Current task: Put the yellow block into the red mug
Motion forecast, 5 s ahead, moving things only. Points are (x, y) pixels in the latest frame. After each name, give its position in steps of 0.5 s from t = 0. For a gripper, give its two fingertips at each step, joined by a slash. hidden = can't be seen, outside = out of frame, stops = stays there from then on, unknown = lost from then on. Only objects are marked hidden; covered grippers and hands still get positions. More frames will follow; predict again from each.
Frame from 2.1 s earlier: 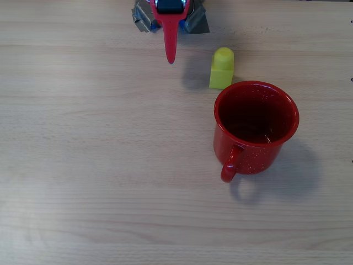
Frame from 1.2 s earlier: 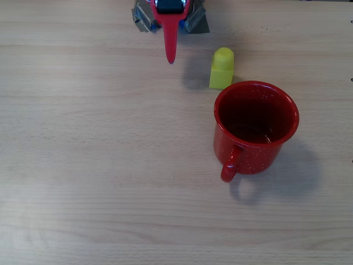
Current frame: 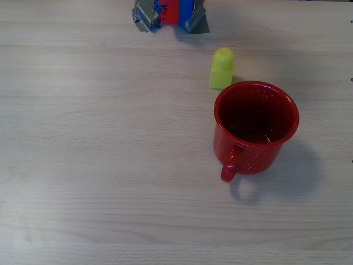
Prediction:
yellow block: (222, 68) (222, 68) (222, 68) (222, 68) (222, 68) (220, 67) (218, 67) (224, 53) (243, 31) (253, 35) (252, 82)
red and blue gripper: outside outside (240, 45)/(231, 20) (232, 69)/(226, 43) (226, 82)/(221, 57) (221, 80)/(219, 60) (217, 78)/(216, 62) (225, 65)/(220, 49) (246, 41)/(235, 23) (257, 44)/(244, 26) (255, 95)/(243, 73)

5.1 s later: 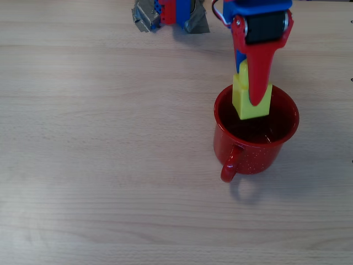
yellow block: (252, 92) (252, 105) (253, 125) (250, 135) stops
red and blue gripper: (255, 105)/(243, 83) (255, 119)/(244, 96) (262, 130)/(243, 97) (266, 136)/(243, 96) (249, 106)/(241, 95) (234, 77)/(231, 76) (200, 56)/(198, 57) (160, 36)/(161, 39) (169, 59)/(169, 60) (168, 66)/(168, 66) (169, 63)/(169, 64)

